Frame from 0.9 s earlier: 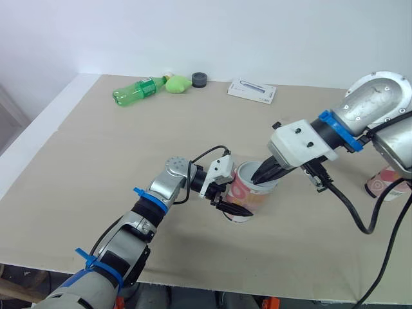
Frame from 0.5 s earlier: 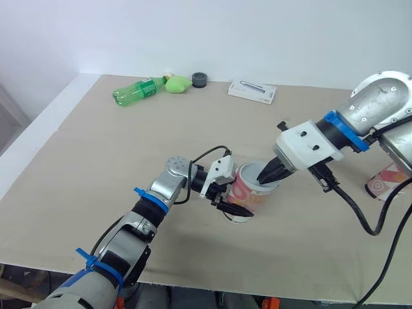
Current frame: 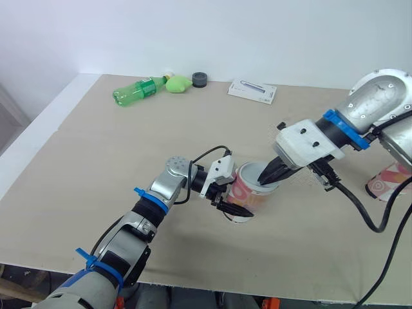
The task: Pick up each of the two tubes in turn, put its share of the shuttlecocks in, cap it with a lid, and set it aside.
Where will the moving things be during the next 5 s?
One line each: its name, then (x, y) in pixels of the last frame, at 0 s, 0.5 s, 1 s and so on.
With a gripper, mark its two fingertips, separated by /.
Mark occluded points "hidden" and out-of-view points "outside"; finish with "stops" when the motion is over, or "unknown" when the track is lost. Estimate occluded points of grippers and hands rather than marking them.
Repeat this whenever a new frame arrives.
pink patterned tube: (249, 192) (249, 192) (248, 192) (246, 192) (245, 191) (244, 190) (243, 190) (240, 194) (231, 194) (246, 179) (301, 162)
white round lid: (259, 177) (259, 178) (257, 177) (255, 176) (254, 176) (252, 176) (250, 177) (247, 179) (236, 178) (253, 161) (317, 142)
left gripper: (254, 216)/(250, 188) (254, 216)/(250, 188) (253, 215)/(249, 188) (252, 215)/(248, 188) (250, 216)/(247, 188) (248, 218)/(246, 190) (239, 220)/(238, 190) (206, 220)/(204, 188) (182, 221)/(178, 189) (189, 211)/(182, 180) (210, 195)/(199, 165)
right gripper: (260, 185)/(257, 181) (260, 186)/(257, 182) (256, 187)/(254, 183) (253, 187)/(250, 183) (256, 192)/(255, 186) (270, 205)/(272, 192) (277, 216)/(281, 198) (253, 227)/(260, 202) (230, 220)/(238, 194) (235, 196)/(248, 177) (286, 170)/(305, 161)

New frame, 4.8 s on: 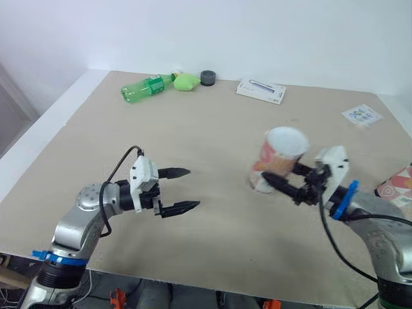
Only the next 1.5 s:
pink patterned tube: (276, 161) (339, 164) (360, 166) (366, 167)
white round lid: (288, 141) (362, 145) (383, 147) (388, 147)
left gripper: (200, 202)/(191, 171) (224, 184)/(212, 156) (227, 181)/(215, 154) (227, 180)/(214, 154)
right gripper: (261, 174)/(278, 162) (322, 165)/(345, 160) (341, 166)/(365, 161) (346, 167)/(370, 163)

